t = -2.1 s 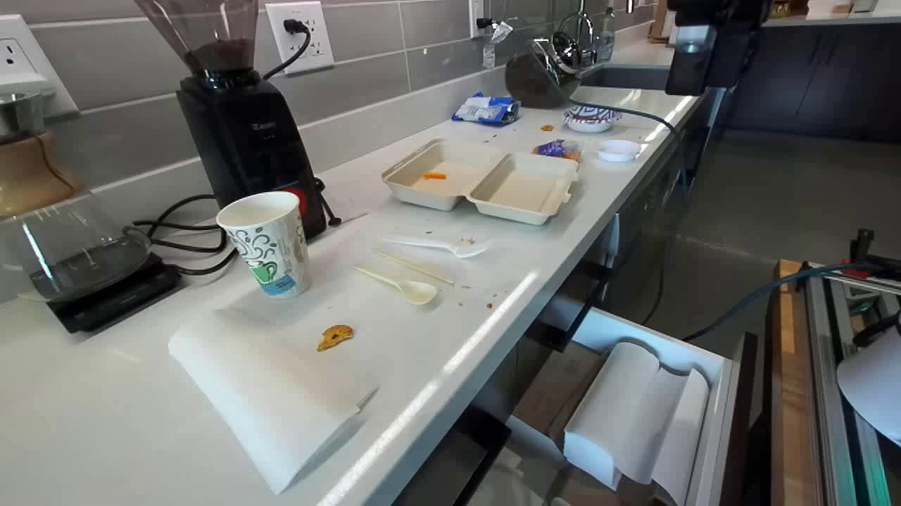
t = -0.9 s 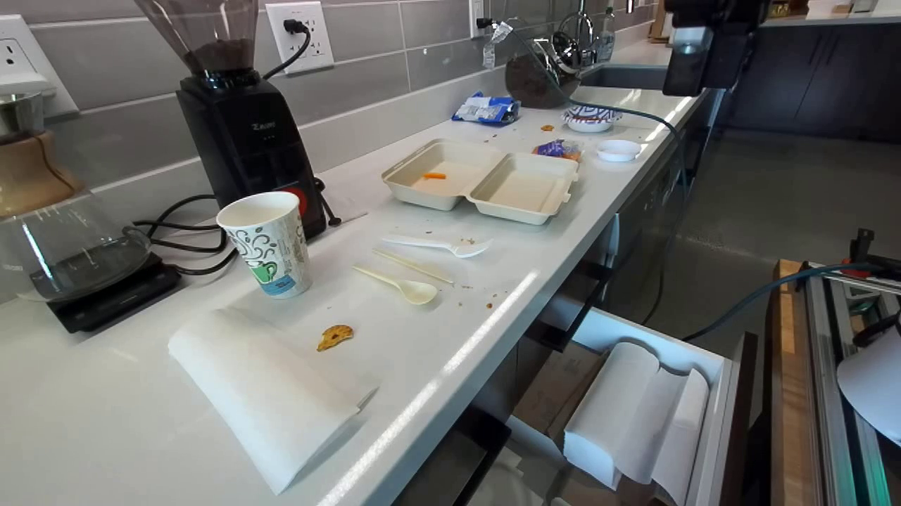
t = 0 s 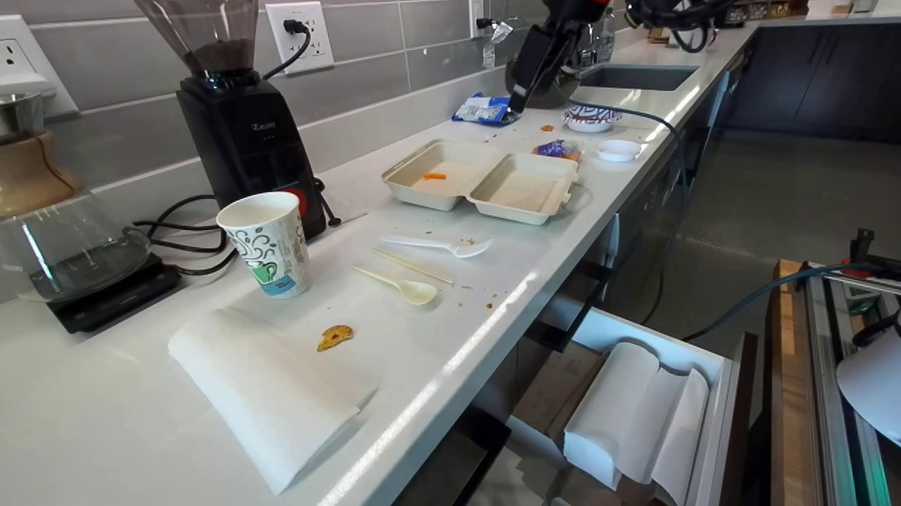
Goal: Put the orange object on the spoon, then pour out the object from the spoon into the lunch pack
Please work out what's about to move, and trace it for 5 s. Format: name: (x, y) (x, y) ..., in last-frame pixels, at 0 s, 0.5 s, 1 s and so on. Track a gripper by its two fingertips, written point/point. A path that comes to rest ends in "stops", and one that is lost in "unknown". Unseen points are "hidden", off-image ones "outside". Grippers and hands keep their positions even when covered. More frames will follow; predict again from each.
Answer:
gripper: (539, 89)/(515, 110) (486, 113)/(465, 134) (485, 111)/(465, 132) (477, 111)/(461, 132) (474, 119)/(465, 137) (467, 132)/(456, 152) (459, 138)/(445, 160) (446, 147)/(431, 169) (444, 154)/(430, 176) (443, 157)/(429, 178) (437, 166)/(429, 179)

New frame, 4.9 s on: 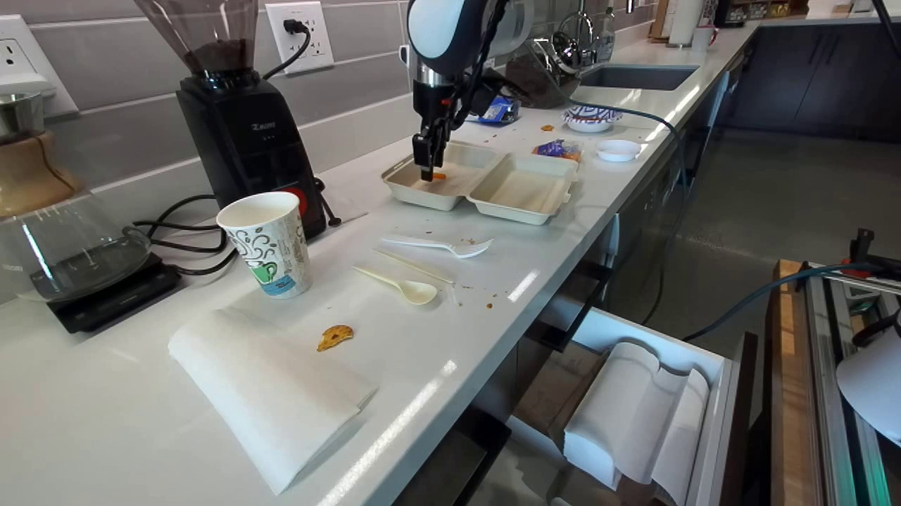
orange carrot piece: (435, 176) (435, 176) (434, 176) (434, 177) (431, 168) (424, 152) (407, 141) (386, 147) (370, 164) (367, 178) (378, 211)
gripper: (437, 165)/(428, 179) (438, 167)/(429, 180) (441, 168)/(433, 179) (439, 176)/(436, 180) (436, 173)/(435, 175) (429, 152)/(427, 155) (414, 138)/(413, 141) (390, 147)/(389, 149) (373, 168)/(373, 171) (372, 173)/(372, 177) (386, 208)/(388, 211)

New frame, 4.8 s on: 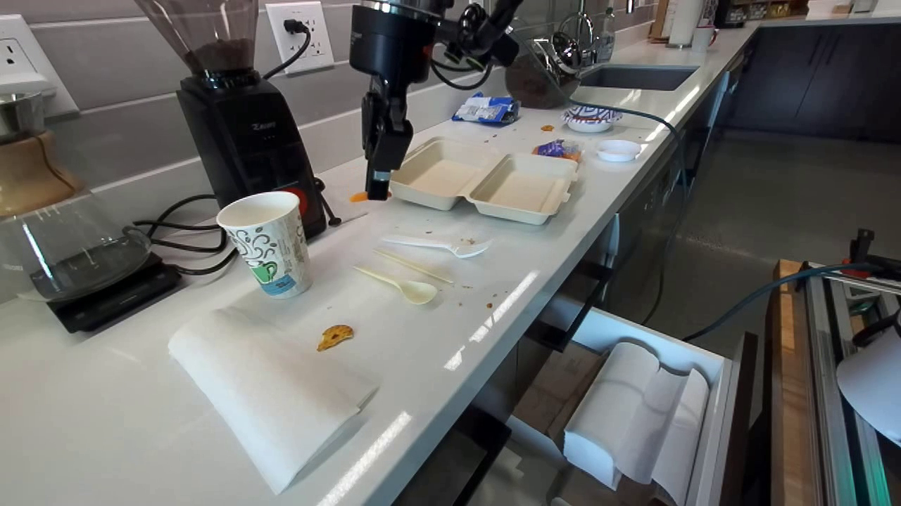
orange carrot piece: (369, 195) (393, 234) (416, 255) (417, 263) (415, 269) (413, 275) (412, 282) (413, 287) (418, 291) stops
gripper: (376, 193)/(378, 197) (400, 230)/(403, 234) (424, 252)/(428, 256) (425, 262)/(429, 266) (429, 269)/(433, 273) (418, 271)/(422, 275) (416, 279)/(419, 283) (417, 282)/(421, 286) (419, 282)/(425, 288) (407, 266)/(433, 293) (394, 239)/(420, 276)

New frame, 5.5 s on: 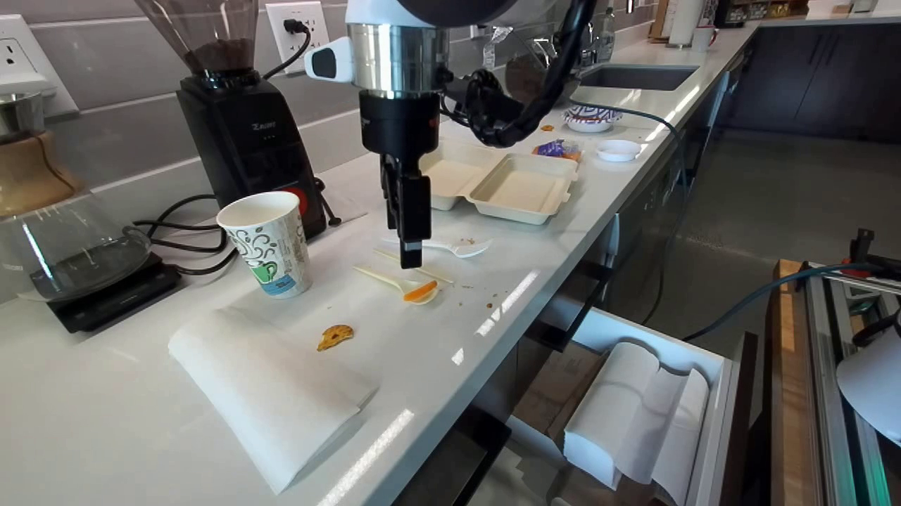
gripper: (397, 228)/(412, 263) (394, 232)/(403, 268) (386, 235)/(372, 270) (391, 242)/(364, 280) (395, 245)/(361, 284) (400, 248)/(366, 286) (405, 253)/(374, 290) (403, 258)/(375, 290) (401, 262)/(376, 291) (400, 266)/(379, 291) (400, 273)/(385, 291)

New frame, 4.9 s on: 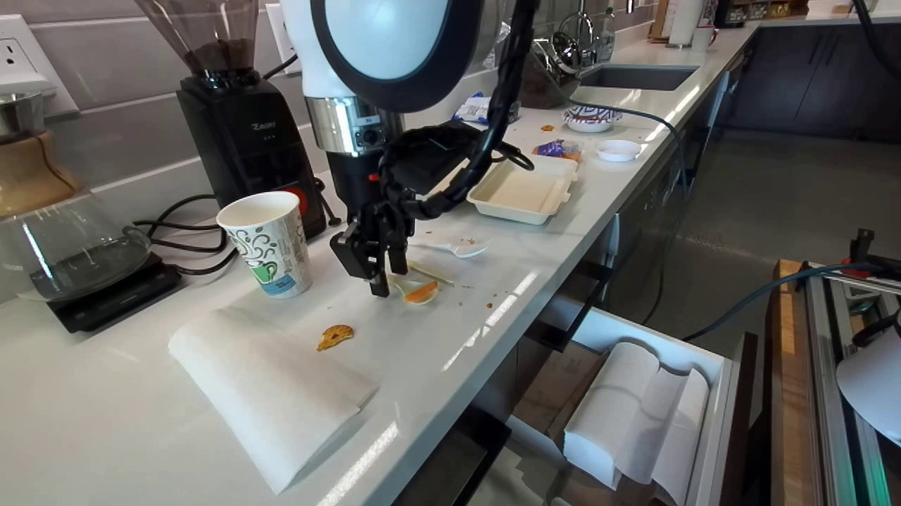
orange carrot piece: (421, 292) (421, 292) (424, 290) (428, 287) (424, 277) (417, 254) (438, 237) (446, 232) (463, 216) (486, 185) (497, 154)
cream plastic spoon: (398, 285) (398, 285) (397, 285) (395, 286) (390, 277) (382, 254) (405, 238) (415, 232) (433, 215) (458, 183) (472, 150)
gripper: (400, 271)/(383, 291) (400, 277)/(389, 291) (397, 281)/(392, 287) (397, 282)/(392, 288) (391, 276)/(387, 282) (384, 252)/(379, 258) (409, 234)/(405, 240) (411, 234)/(406, 239) (435, 216)/(431, 221) (460, 182)/(455, 186) (473, 151)/(468, 154)

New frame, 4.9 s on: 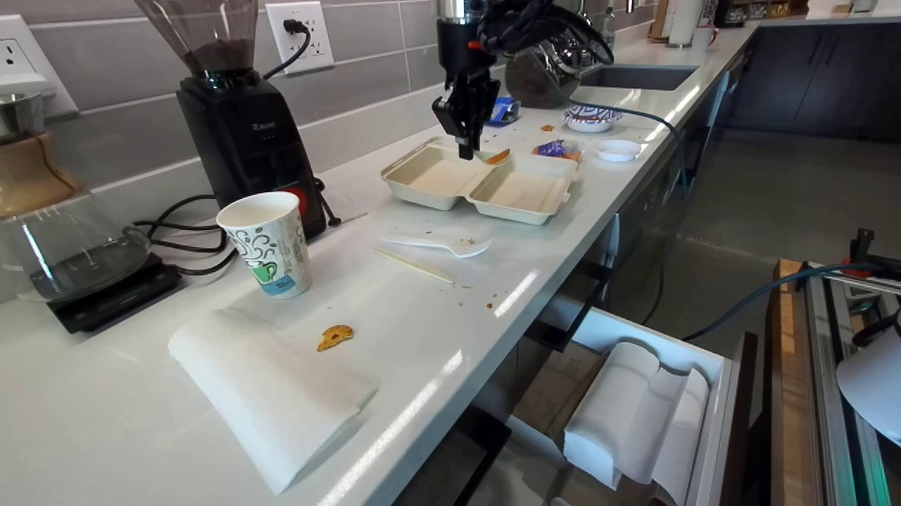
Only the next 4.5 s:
orange carrot piece: (498, 156) (488, 143) (463, 138) (439, 136) hidden hidden hidden hidden hidden hidden
cream plastic spoon: (473, 152) (462, 135) (441, 129) (417, 124) (404, 117) (402, 112) (399, 113) (410, 121) (427, 135) (424, 168)
gripper: (473, 154)/(468, 157) (464, 136)/(459, 139) (443, 129)/(438, 131) (417, 123)/(412, 125) (407, 120)/(402, 123) (403, 116)/(397, 118) (408, 110)/(403, 112) (404, 130)/(398, 131) (436, 135)/(430, 137) (426, 165)/(420, 167)

